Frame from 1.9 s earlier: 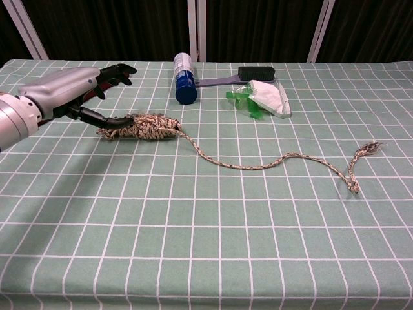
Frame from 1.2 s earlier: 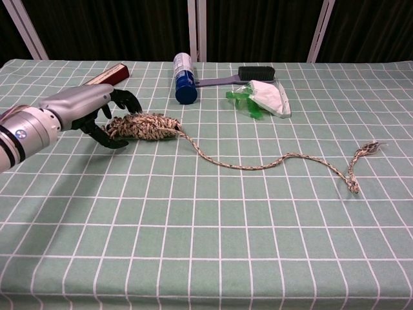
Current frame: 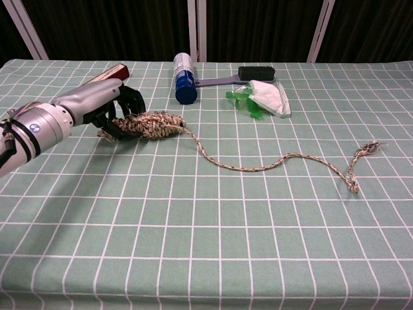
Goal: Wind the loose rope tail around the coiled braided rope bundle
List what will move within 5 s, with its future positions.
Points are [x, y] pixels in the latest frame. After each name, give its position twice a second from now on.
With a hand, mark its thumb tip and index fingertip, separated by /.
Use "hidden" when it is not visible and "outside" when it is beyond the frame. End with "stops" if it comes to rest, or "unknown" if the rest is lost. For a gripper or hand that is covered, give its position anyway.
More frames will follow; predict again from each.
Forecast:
braided rope bundle: [148, 126] [157, 114] [150, 107] [146, 105] [146, 106] [145, 107] [144, 109] [145, 110] [143, 100] [156, 79] [198, 69]
left robot hand: [137, 134]/[144, 115] [148, 123]/[151, 103] [141, 116]/[144, 95] [137, 114]/[140, 93] [137, 116]/[140, 95] [137, 117]/[139, 96] [136, 118]/[139, 98] [137, 120]/[140, 99] [135, 109]/[137, 89] [149, 90]/[148, 68] [189, 80]/[187, 57]
right robot hand: outside outside [412, 121]/[395, 79] [370, 155]/[347, 123] [357, 163]/[345, 144] [359, 161]/[350, 147] [359, 159]/[357, 152] [361, 156]/[363, 150] [356, 146]/[359, 140] [309, 85]/[310, 79] [244, 0]/[237, 0]

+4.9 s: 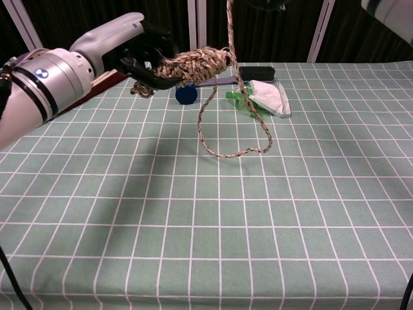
braided rope bundle: [188, 68] [237, 70] [190, 40] [152, 16] hidden hidden [72, 5] [115, 24] [180, 46] [190, 24] hidden
left robot hand: [181, 79]/[178, 57] [223, 85]/[222, 58] outside outside outside outside outside [119, 26]/[113, 12] [168, 63]/[158, 30] [179, 36]/[162, 12] outside
right robot hand: [244, 0]/[237, 0] outside outside [298, 2]/[298, 0] [328, 10]/[330, 3] [357, 10]/[359, 3] [359, 3]/[361, 0] outside outside outside [262, 0]/[265, 0]

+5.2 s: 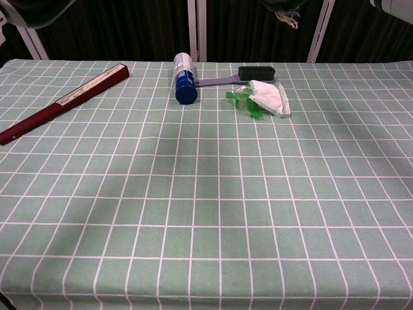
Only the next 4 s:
braided rope bundle: hidden hidden hidden hidden [171, 8] [185, 13] [142, 6] hidden hidden
left robot hand: outside outside outside outside [169, 10]/[154, 0] [177, 23]/[159, 0] outside outside outside
right robot hand: [262, 0]/[265, 0] [299, 21]/[303, 14] [311, 38]/[315, 29] outside outside outside outside outside outside

